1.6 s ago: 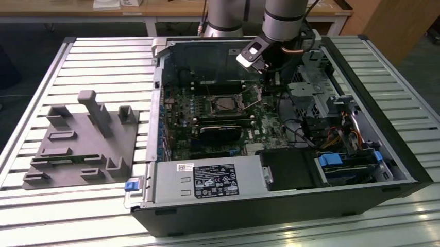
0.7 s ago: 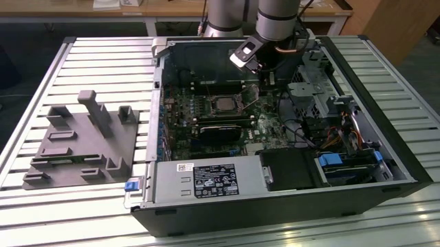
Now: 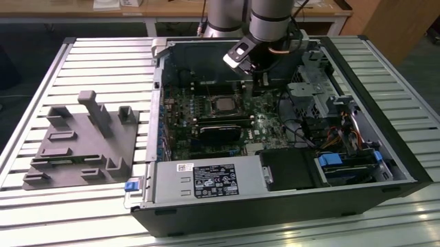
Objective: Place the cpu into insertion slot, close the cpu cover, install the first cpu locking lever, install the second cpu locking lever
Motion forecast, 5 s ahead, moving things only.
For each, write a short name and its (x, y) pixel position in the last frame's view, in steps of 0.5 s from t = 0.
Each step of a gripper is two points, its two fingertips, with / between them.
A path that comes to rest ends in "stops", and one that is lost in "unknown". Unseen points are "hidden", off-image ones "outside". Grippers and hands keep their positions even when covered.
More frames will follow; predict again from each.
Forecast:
metal cpu locking lever: (249, 98) (247, 98) (246, 97) (244, 97) (242, 98) (240, 99) (239, 99) (237, 100) (235, 101) (233, 103) (231, 105)
gripper: (256, 98)/(256, 98) (253, 98)/(253, 98) (251, 98)/(251, 98) (249, 98)/(249, 98) (246, 99)/(246, 98) (242, 99)/(242, 99) (240, 99)/(240, 99) (238, 100)/(238, 100) (237, 100)/(237, 100) (234, 101)/(234, 101) (230, 102)/(230, 102)

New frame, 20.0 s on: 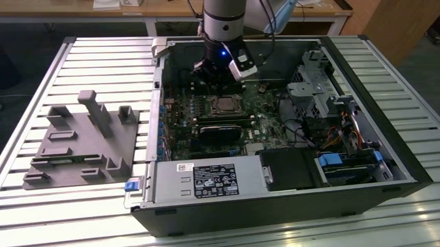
gripper: (220, 97)/(220, 97) (217, 97)/(217, 97) (215, 97)/(215, 97) (212, 97)/(212, 97) (210, 98)/(210, 98) (208, 98)/(208, 98) (208, 96)/(207, 96) (207, 93)/(207, 93) stops

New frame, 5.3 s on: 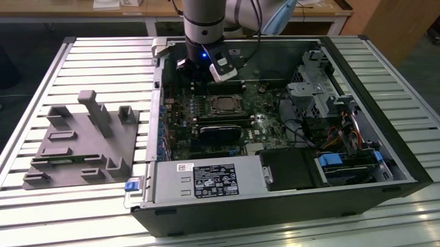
metal cpu locking lever: (208, 88) (208, 88) (208, 88) (208, 88) (208, 88) (208, 88) (208, 88) (208, 88) (211, 88) (215, 89) (218, 89)

